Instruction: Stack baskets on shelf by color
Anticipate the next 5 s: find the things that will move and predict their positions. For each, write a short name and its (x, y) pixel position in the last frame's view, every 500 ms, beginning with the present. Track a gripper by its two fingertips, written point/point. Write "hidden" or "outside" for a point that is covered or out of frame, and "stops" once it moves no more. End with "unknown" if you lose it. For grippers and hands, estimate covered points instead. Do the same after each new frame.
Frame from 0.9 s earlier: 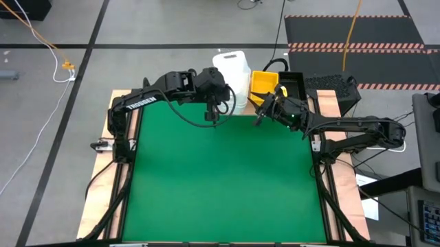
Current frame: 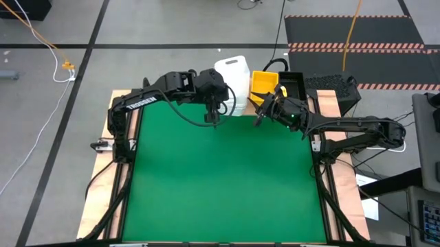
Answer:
white plastic basket: (233, 78) (232, 77) (231, 76) (230, 78) (230, 82) (231, 85) (231, 87) (231, 87) (232, 85) (234, 81) (234, 81)
robot's left gripper: (222, 94)/(222, 101) (224, 96)/(224, 102) (228, 97)/(228, 97) (229, 95)/(229, 95) (226, 100)/(226, 101) (229, 97)/(229, 102) (223, 91)/(224, 98) (231, 129)/(231, 136) (232, 127)/(233, 133) (234, 129)/(234, 135) (212, 128)/(213, 134)
robot's right gripper: (249, 96)/(252, 92) (249, 96)/(252, 92) (249, 96)/(252, 92) (248, 97)/(251, 93) (247, 98)/(250, 93) (247, 97)/(250, 93) (262, 98)/(265, 95) (253, 117)/(254, 115) (255, 120)/(255, 118) (255, 121)/(255, 119) (252, 147)/(251, 144)

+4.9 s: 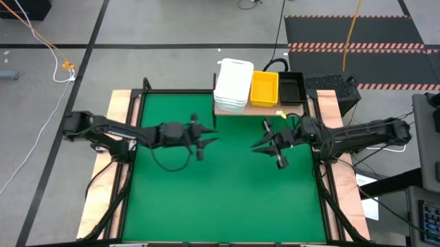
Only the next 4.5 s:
robot's left gripper: (219, 132)/(220, 138) (186, 120)/(187, 127) (177, 121)/(179, 127) (179, 127)/(180, 132) (172, 126)/(174, 131) (174, 130)/(175, 136) stops
robot's right gripper: (252, 147)/(251, 144) (276, 140)/(275, 137) (275, 146)/(274, 144) (271, 151)/(271, 148) stops

